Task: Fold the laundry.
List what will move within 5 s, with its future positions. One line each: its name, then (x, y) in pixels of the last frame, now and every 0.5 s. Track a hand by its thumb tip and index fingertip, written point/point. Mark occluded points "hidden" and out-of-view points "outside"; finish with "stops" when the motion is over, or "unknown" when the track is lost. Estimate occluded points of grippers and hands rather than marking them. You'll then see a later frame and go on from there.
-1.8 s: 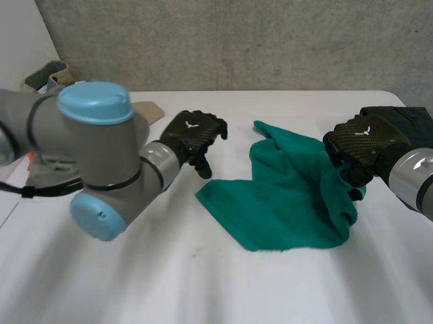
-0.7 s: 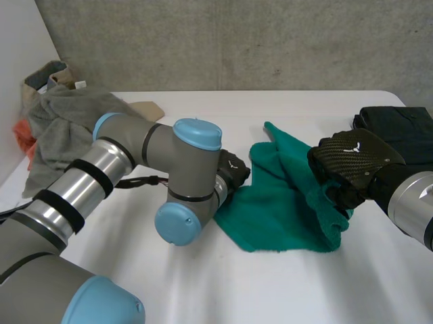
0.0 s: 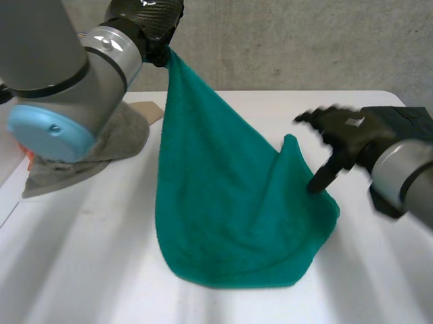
green towel: (230, 197) (227, 199) (233, 192) (239, 184) (245, 177) (242, 198) (237, 205) (233, 202) (228, 194) (223, 177) (211, 153)
left black-gloved robot hand: (162, 63)/(170, 49) (150, 59)/(158, 37) (143, 106)/(153, 82) (135, 152)/(148, 127) (128, 198)/(143, 171) (98, 206)/(116, 191) (94, 182)/(111, 171) (107, 136)/(119, 125) (115, 119)/(125, 107) (116, 146)/(127, 134) (116, 113)/(129, 101)
right black-gloved robot hand: (312, 189)/(295, 121) (258, 194)/(244, 157) (289, 197)/(272, 163) (320, 201)/(299, 169) (351, 205)/(327, 176) (375, 247)/(354, 225) (361, 257)/(343, 236) (321, 246)/(306, 220) (303, 222)/(291, 189) (319, 179)/(309, 135) (312, 181)/(308, 130)

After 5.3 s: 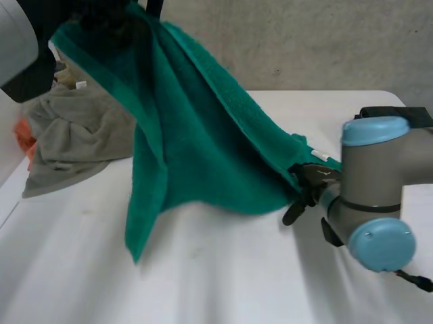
green towel: (198, 132) (204, 170) (240, 164) (259, 36) (227, 153) (226, 158) (225, 162) stops
left black-gloved robot hand: (115, 39)/(130, 28) (111, 79)/(127, 71) (122, 165)/(133, 156) outside (108, 174)/(117, 160) (107, 183)/(119, 165) (107, 192)/(121, 171) (103, 194)/(118, 180) (103, 205)/(121, 183) (112, 193)/(129, 170) (108, 197)/(127, 172)
right black-gloved robot hand: (286, 222)/(290, 171) (337, 183)/(330, 170) (364, 187)/(345, 176) outside (346, 199)/(332, 184) (348, 206)/(335, 191) (350, 213)/(337, 198) (352, 216)/(339, 201) stops

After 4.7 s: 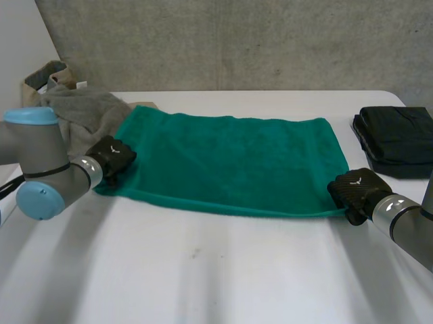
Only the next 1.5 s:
left black-gloved robot hand: (114, 186)/(129, 165) (104, 205)/(127, 177) (108, 206)/(129, 177) (114, 180)/(124, 167)
right black-gloved robot hand: (353, 221)/(339, 206) (354, 218)/(340, 203) (357, 216)/(344, 201) (359, 215)/(346, 200)

